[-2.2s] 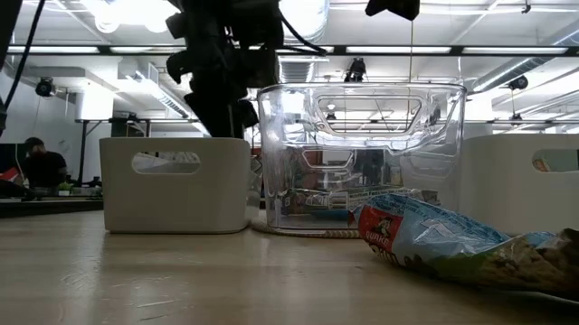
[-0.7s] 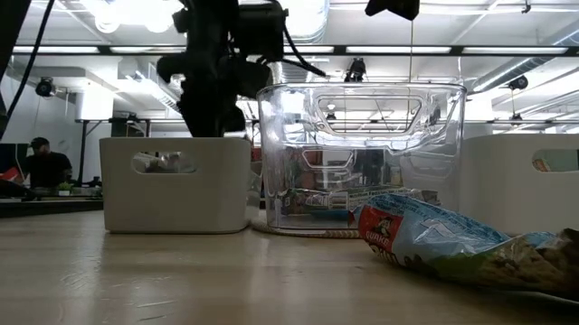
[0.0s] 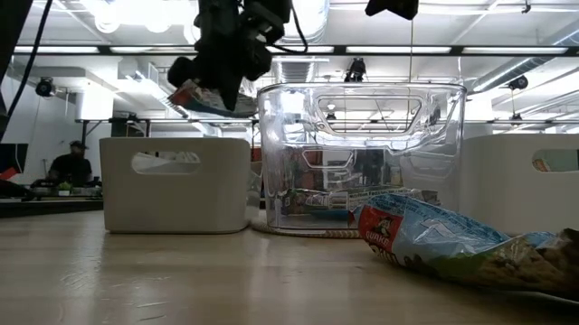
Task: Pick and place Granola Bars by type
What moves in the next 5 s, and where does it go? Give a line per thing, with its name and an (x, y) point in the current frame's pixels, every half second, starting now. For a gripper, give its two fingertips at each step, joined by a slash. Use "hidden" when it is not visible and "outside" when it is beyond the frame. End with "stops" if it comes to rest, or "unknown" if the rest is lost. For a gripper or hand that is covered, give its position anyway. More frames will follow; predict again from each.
robot's left gripper: (225, 110)/(226, 109) (198, 136)/(200, 135) (193, 136)/(208, 134) (218, 112)/(218, 112) (264, 28)/(264, 28) (254, 35)/(254, 35) (253, 41)/(253, 41) (253, 41)/(253, 41) (241, 42)/(241, 42) (234, 44)/(234, 44) (231, 45)/(231, 45)
robot's right gripper: (367, 15)/(367, 15) (367, 15)/(367, 15) (367, 15)/(367, 15) (367, 15)/(367, 15) (362, 15)/(362, 15) (351, 29)/(351, 29) (331, 35)/(331, 35) (313, 56)/(313, 56) (296, 109)/(296, 109) (288, 141)/(300, 148) (282, 172)/(315, 185)

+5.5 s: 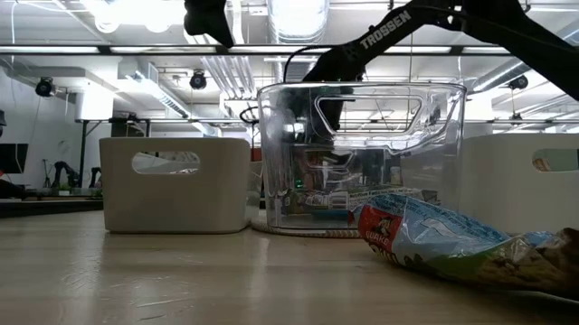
robot's right gripper: (286, 191)/(321, 201) (288, 196)/(322, 205) (288, 197)/(323, 205) (284, 192)/(319, 200) (279, 163)/(313, 172) (288, 187)/(324, 192) (286, 201)/(322, 202) (293, 205)/(328, 204) (294, 210)/(329, 208) (334, 212)/(363, 200) (320, 214)/(350, 206)

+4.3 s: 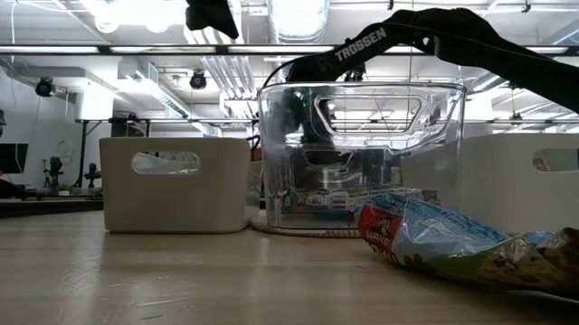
blue wrapped granola bar: hidden hidden hidden hidden hidden (331, 92) (334, 20) (329, 21) (338, 111) (339, 179) (337, 183)
robot's right gripper: (317, 214)/(349, 207) (326, 213)/(356, 204) (323, 213)/(345, 208) (331, 211)/(339, 209) (330, 185)/(332, 185) (324, 97)/(326, 97) (325, 17)/(325, 19) (320, 22)/(320, 23) (333, 20)/(332, 23) (338, 17)/(335, 30) (343, 2)/(340, 16)

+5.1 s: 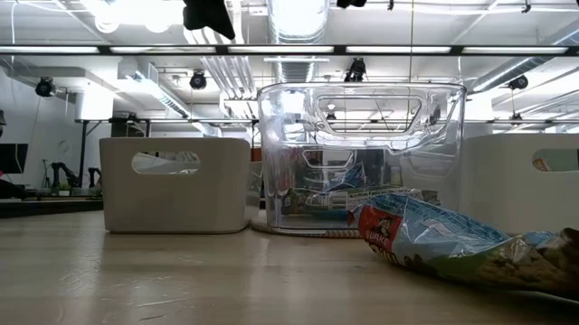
robot's left gripper: (232, 37)/(232, 37) (238, 6)/(238, 6) outside outside outside outside outside outside outside outside outside
robot's right gripper: outside/(343, 8) outside outside outside outside outside outside outside outside outside outside

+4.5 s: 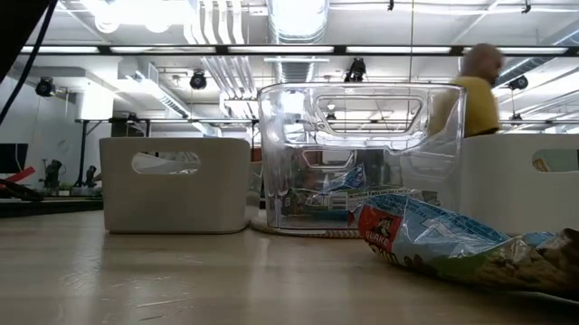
Quaker Chewy granola bar: (475, 248) (475, 248) (475, 248) (475, 248) (475, 248) (475, 248) (476, 250) (469, 251) (474, 133) (479, 45) hidden
robot's left gripper: outside outside outside (430, 188)/(374, 203) (443, 205)/(383, 229) (475, 201)/(406, 234) (462, 225)/(401, 259) (437, 243)/(399, 262) (469, 196)/(453, 205) (397, 19)/(389, 21) outside

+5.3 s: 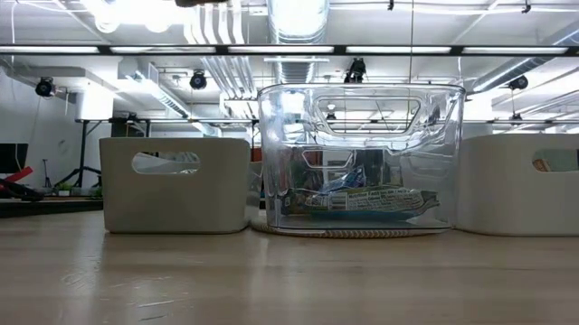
Quaker Chewy granola bar: (203, 1) (204, 77) (205, 91) (213, 93) (210, 97) (196, 105) hidden hidden hidden hidden hidden
robot's left gripper: outside (199, 83)/(194, 83) (198, 97)/(194, 97) (212, 105)/(210, 105) (203, 98)/(211, 94) (190, 112)/(199, 109) (173, 128)/(189, 124) (190, 121)/(205, 114) (225, 87)/(225, 87) (264, 11)/(264, 11) outside

